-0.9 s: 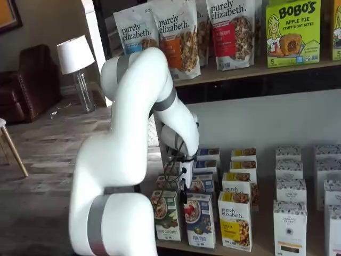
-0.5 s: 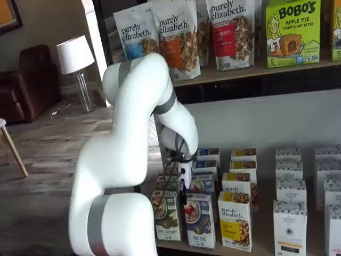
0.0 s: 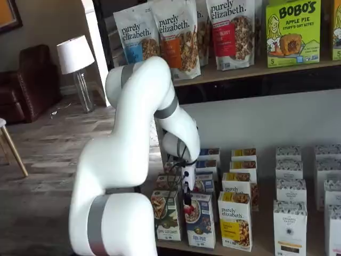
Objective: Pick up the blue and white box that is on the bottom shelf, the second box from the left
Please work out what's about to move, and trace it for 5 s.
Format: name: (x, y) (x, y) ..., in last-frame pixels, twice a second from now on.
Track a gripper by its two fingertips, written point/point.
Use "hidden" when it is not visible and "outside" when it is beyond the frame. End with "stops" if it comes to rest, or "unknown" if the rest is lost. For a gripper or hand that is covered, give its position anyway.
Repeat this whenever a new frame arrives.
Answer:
blue and white Flax Plus box: (200, 220) (200, 220) (200, 220) (200, 220) (200, 220) (200, 220) (200, 220) (200, 221) (199, 221) (197, 222) (192, 225)
gripper: (188, 202)/(191, 186) (193, 201)/(196, 185) (196, 202)/(199, 187) (196, 205)/(199, 190) (196, 209)/(199, 194) (194, 211)/(198, 197) (194, 211)/(197, 199) (195, 210)/(196, 201) (194, 209)/(196, 201) (192, 210)/(194, 201) (187, 214)/(189, 205)

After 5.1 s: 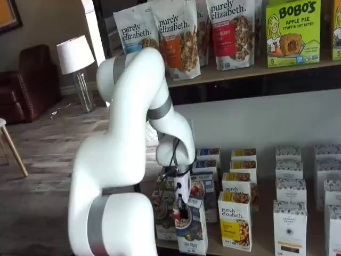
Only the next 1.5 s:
blue and white Flax Plus box: (191, 226) (184, 228) (176, 226) (170, 213)
gripper: (185, 215)/(188, 205) (178, 217)/(181, 207) (170, 213)/(173, 203) (163, 201)/(167, 191)

